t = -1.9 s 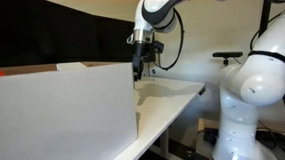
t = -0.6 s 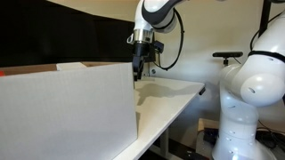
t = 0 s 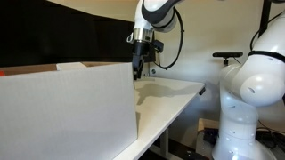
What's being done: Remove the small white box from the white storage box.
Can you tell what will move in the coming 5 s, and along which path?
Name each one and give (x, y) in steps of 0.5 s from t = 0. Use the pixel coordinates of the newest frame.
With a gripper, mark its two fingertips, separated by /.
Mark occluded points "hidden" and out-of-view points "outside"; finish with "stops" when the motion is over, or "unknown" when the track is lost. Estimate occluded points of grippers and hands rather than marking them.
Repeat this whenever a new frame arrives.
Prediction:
gripper: (139, 79)/(135, 80) (136, 67)/(133, 69) (129, 53)/(124, 55) (112, 40)/(102, 41) (87, 32)/(68, 30) (71, 28)/(41, 24) (54, 33)/(7, 32) (55, 46)/(11, 49) (57, 44)/(16, 46) (58, 43)/(19, 44) (67, 40)/(32, 42)

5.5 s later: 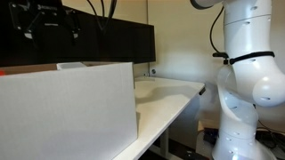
gripper: (73, 46)/(40, 47) (86, 53)/(55, 57) (87, 50)/(55, 53) (84, 56)/(52, 60) (89, 59)/(58, 64) (91, 62)/(61, 66) (91, 65)/(62, 70) (91, 66)/(62, 70) (89, 63)/(60, 67) (91, 64)/(62, 68) (91, 68)/(63, 73)

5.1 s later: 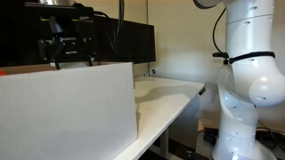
small white box: (77, 75) (78, 76) (78, 76) (75, 74) (73, 72) (72, 62) (71, 53) (71, 44) (73, 36) (79, 35) (86, 36)
gripper: (91, 69)/(63, 74) (90, 72)/(65, 77) (89, 72)/(64, 77) (86, 70)/(61, 75) (84, 67)/(57, 72) (82, 60)/(54, 65) (80, 50)/(52, 55) (82, 39)/(53, 42) (84, 33)/(57, 36) (89, 32)/(64, 35) (94, 34)/(73, 36)

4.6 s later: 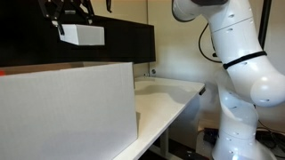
small white box: (81, 35) (88, 37) (93, 37) (99, 35) (113, 31) (126, 36) (139, 44) (148, 52) (155, 60) (158, 64) (155, 66)
gripper: (90, 32)/(65, 35) (96, 34)/(74, 36) (100, 34)/(81, 37) (105, 33)/(86, 36) (120, 29)/(103, 31) (131, 34)/(115, 37) (144, 41)/(130, 44) (154, 50)/(140, 52) (161, 57)/(148, 59) (164, 62)/(151, 62) (161, 65)/(149, 64)

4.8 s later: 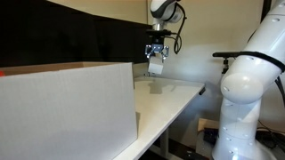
small white box: (156, 65) (154, 68) (156, 71) (159, 73) (163, 77) (165, 80) (168, 84) (169, 86) (170, 89) (171, 90) (172, 90)
gripper: (162, 63)/(150, 63) (161, 67)/(150, 66) (163, 69)/(152, 69) (167, 72)/(157, 71) (171, 75)/(161, 75) (174, 78)/(165, 78) (176, 82)/(168, 82) (178, 85)/(169, 85) (178, 87)/(169, 87) (179, 87)/(170, 87) (180, 86)/(171, 87)

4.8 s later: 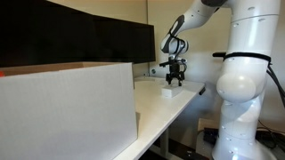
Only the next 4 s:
gripper: (180, 86)/(171, 87) (180, 86)/(171, 87) (179, 85)/(170, 86) (178, 82)/(167, 82) (178, 74)/(166, 75) (177, 67)/(164, 69) (169, 64)/(158, 67) (160, 61)/(151, 64) (157, 61)/(149, 63)

